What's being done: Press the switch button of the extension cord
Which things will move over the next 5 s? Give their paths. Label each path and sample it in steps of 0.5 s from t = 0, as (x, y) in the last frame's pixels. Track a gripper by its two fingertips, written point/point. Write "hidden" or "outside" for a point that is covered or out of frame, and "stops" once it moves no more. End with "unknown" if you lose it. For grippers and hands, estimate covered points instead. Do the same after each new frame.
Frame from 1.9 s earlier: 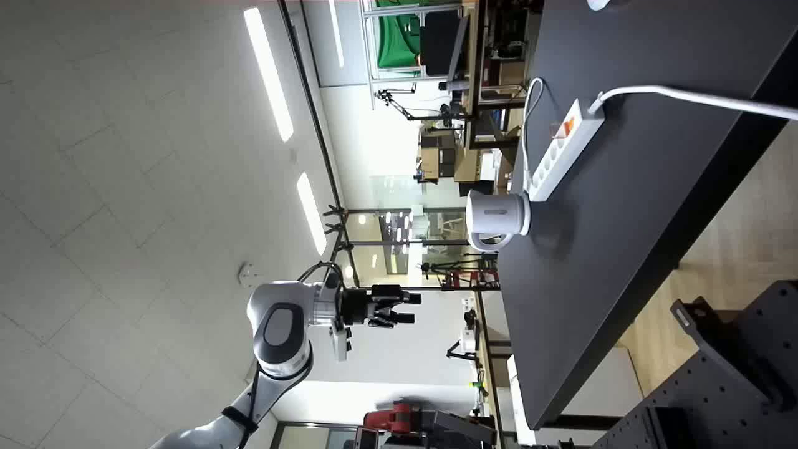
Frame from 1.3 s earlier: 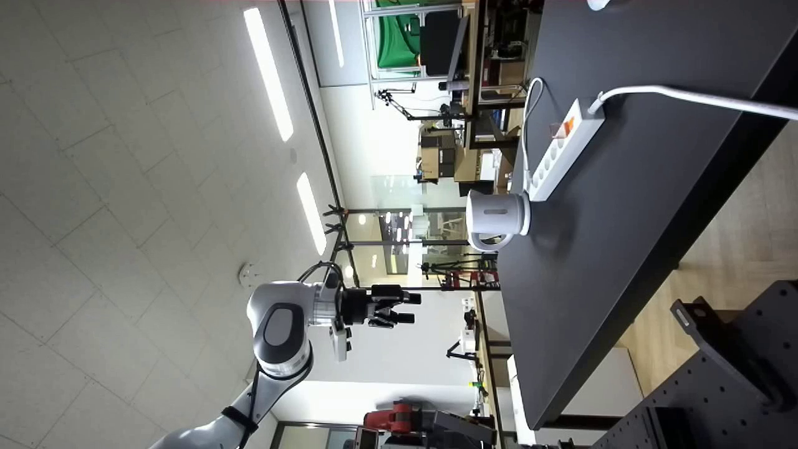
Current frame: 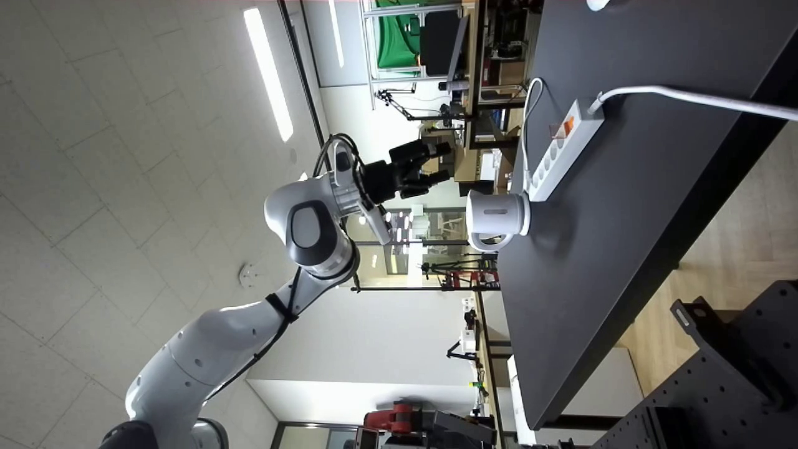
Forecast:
gripper: (449, 147)/(448, 173) (449, 144)/(449, 171) (462, 134)/(461, 162) (496, 100)/(494, 122) (523, 114)/(522, 119) (529, 124)/(529, 124) (528, 121)/(528, 121) (532, 118)/(532, 118) (535, 113)/(535, 114) (535, 113)/(535, 113) (540, 124)/(539, 124)

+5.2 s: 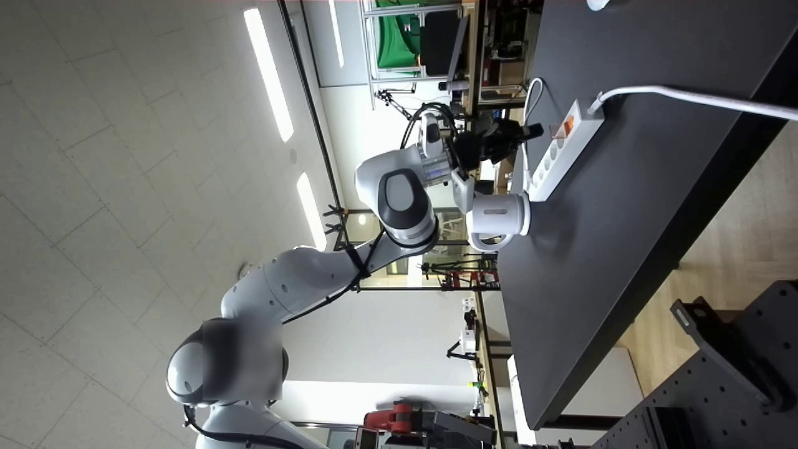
white power strip with orange switch: (566, 150) (566, 150) (566, 150) (566, 150) (566, 150) (566, 150) (566, 150) (567, 149) (568, 141) (570, 131) (570, 131)
gripper: (542, 128)/(542, 128) (550, 130)/(550, 131) (556, 129)/(556, 129) (558, 121)/(558, 121) (558, 121)/(558, 121) (562, 120)/(562, 120) (571, 122)/(571, 122) (573, 122)/(573, 122) (577, 108)/(576, 108) (579, 98)/(579, 98) (579, 98)/(579, 98)

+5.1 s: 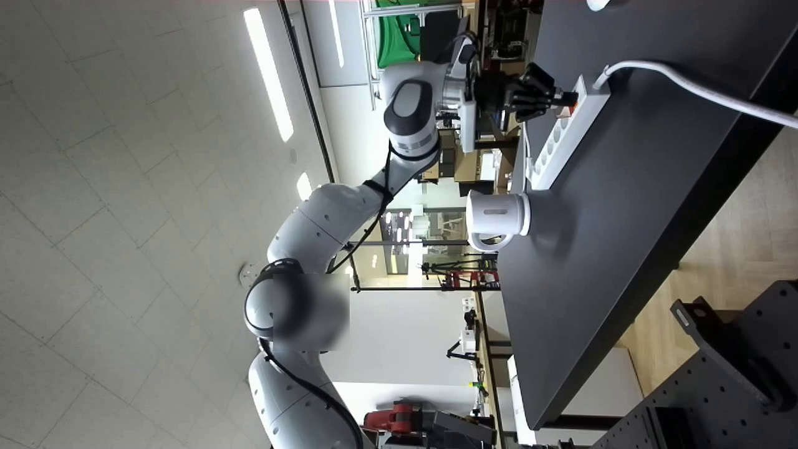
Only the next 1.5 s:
gripper: (579, 98)/(579, 98) (571, 104)/(571, 104) (523, 101)/(523, 101) (501, 89)/(497, 106)

